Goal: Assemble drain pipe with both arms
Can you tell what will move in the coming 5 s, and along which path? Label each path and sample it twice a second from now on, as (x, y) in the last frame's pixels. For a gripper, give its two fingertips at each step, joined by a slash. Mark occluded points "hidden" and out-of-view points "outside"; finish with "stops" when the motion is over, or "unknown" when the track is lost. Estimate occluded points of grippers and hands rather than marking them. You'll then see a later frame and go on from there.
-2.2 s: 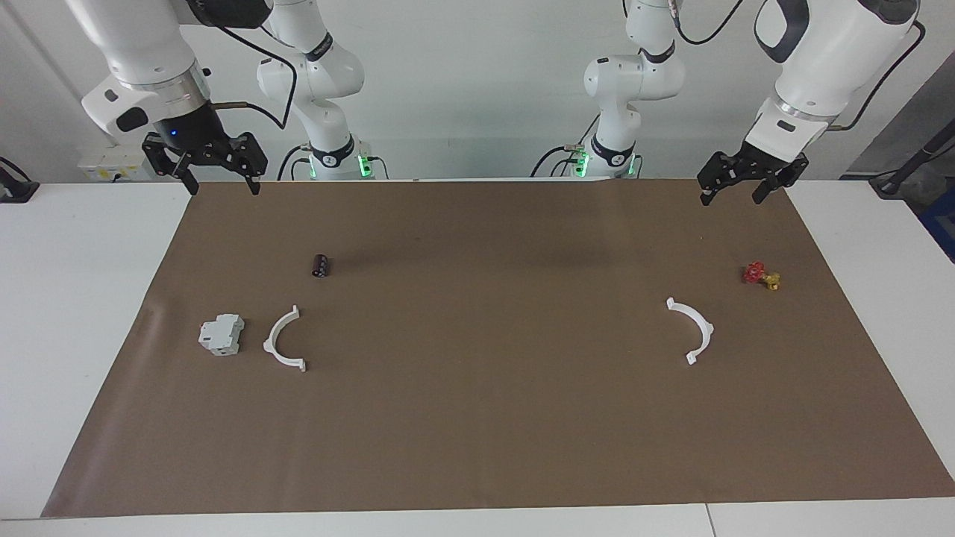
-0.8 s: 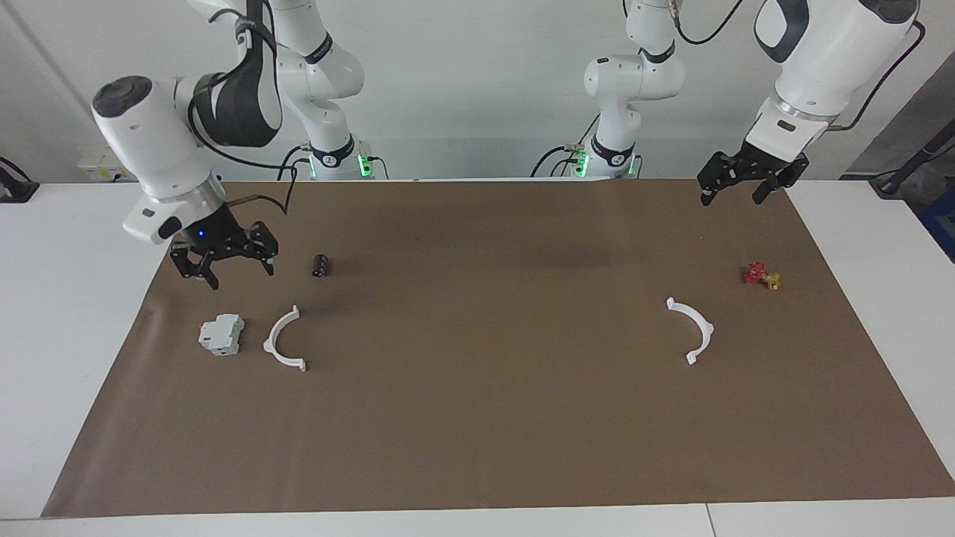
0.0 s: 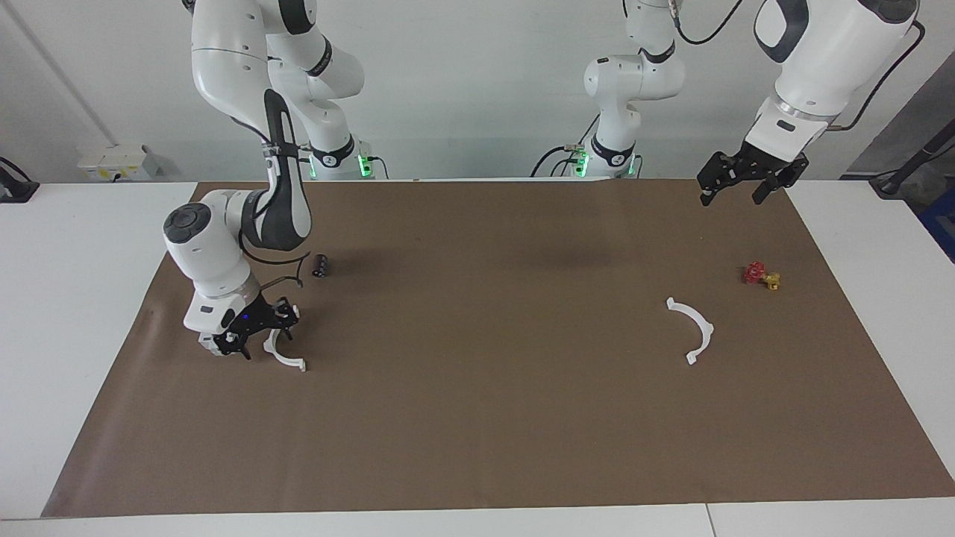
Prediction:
white half-ring pipe clamp: (282, 339) (282, 339) (293, 335) (339, 331) (414, 321) (453, 312) (472, 310) stops
robot's left gripper: (709, 201)/(757, 199) (709, 201)/(757, 199) (709, 201)/(757, 199) (709, 201)/(757, 199) (709, 201)/(757, 199) (709, 201)/(758, 199) (710, 201)/(758, 199) (710, 201)/(758, 199) (710, 201)/(758, 199) (710, 201)/(758, 199) (717, 225)/(762, 221)
robot's right gripper: (247, 355)/(286, 338) (255, 356)/(285, 342) (268, 353)/(277, 349) (323, 347)/(333, 344) (414, 324)/(423, 323) (447, 318)/(455, 316) (455, 316)/(464, 315) (456, 316)/(465, 315) (453, 316)/(472, 312) (409, 299)/(455, 295) (272, 260)/(322, 259)

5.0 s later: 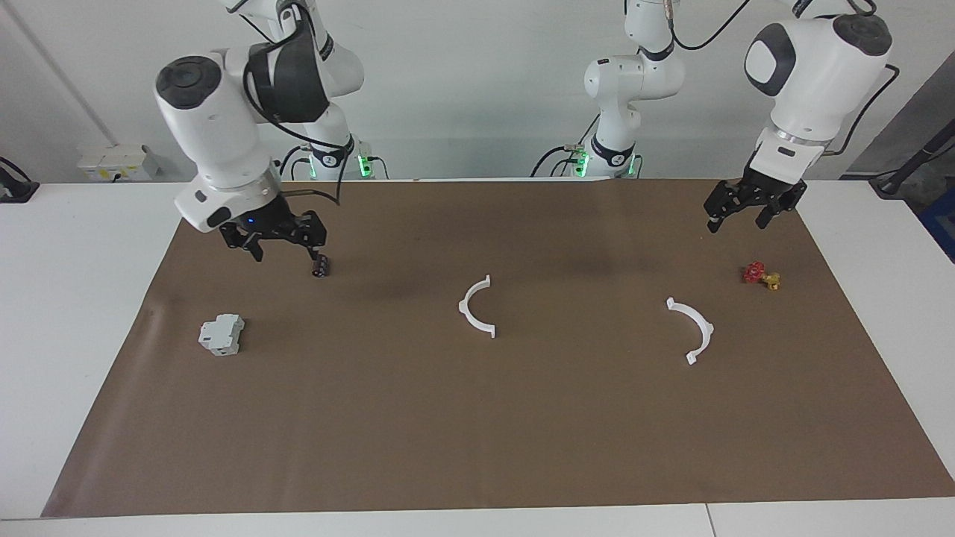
white half-ring pipe clamp: (694, 330) (694, 330) (694, 330) (694, 330) (694, 330) (694, 330) (694, 330) (689, 333) (672, 336) (630, 330) (564, 315)
robot's left gripper: (716, 228)/(761, 224) (687, 273)/(726, 268) (683, 299)/(719, 292) (681, 308)/(715, 300) (669, 328)/(695, 313) (670, 328)/(697, 313) (674, 326)/(704, 314) (679, 324)/(696, 318) (686, 322)/(689, 322) (633, 324)/(635, 323) (558, 298)/(560, 296)
robot's right gripper: (263, 258)/(314, 257) (188, 230)/(241, 230) (179, 194)/(236, 194) (184, 203)/(241, 201) stops

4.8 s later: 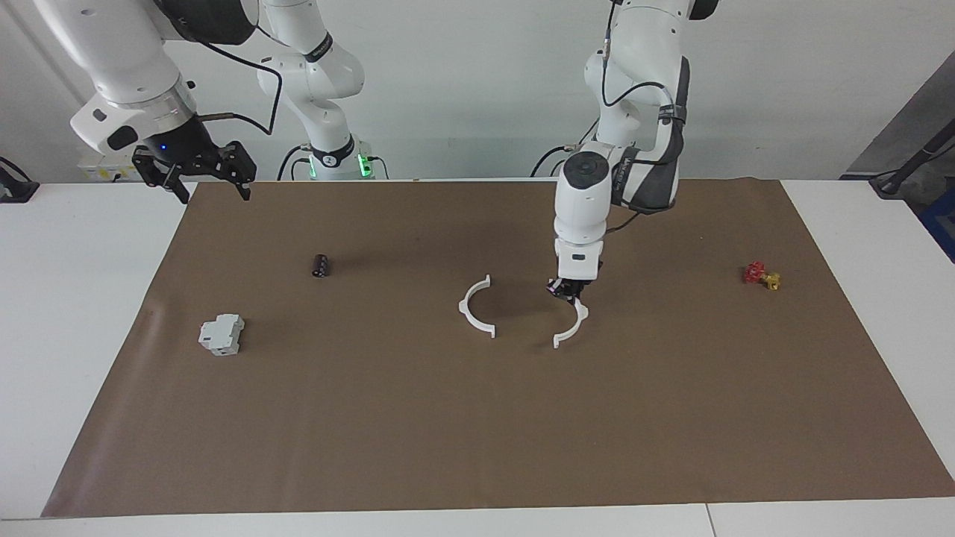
white half-ring pipe clamp: (571, 315) (552, 316) (528, 312) (519, 310) (515, 307) (512, 306) stops
robot's left gripper: (572, 302)/(574, 301) (551, 306)/(552, 304) (525, 304)/(527, 302) (518, 299)/(520, 297) (515, 297)/(517, 296) (513, 295)/(515, 294) (512, 295)/(514, 294) stops

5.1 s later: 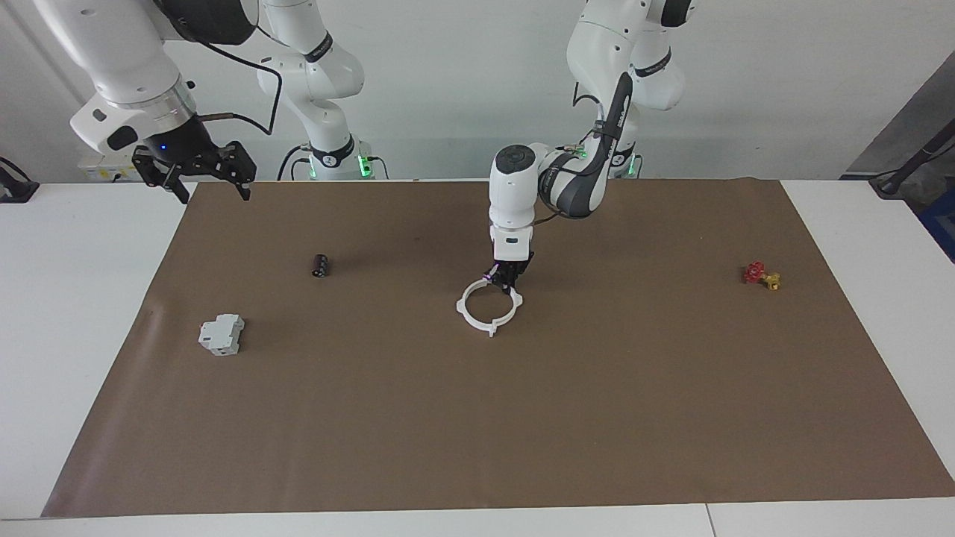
robot's left gripper: (505, 294)/(510, 290) (498, 298)/(523, 279) (543, 294)/(575, 273) (668, 262)/(709, 248) (711, 239)/(755, 231) (708, 198)/(755, 193) (708, 219)/(755, 214) stops

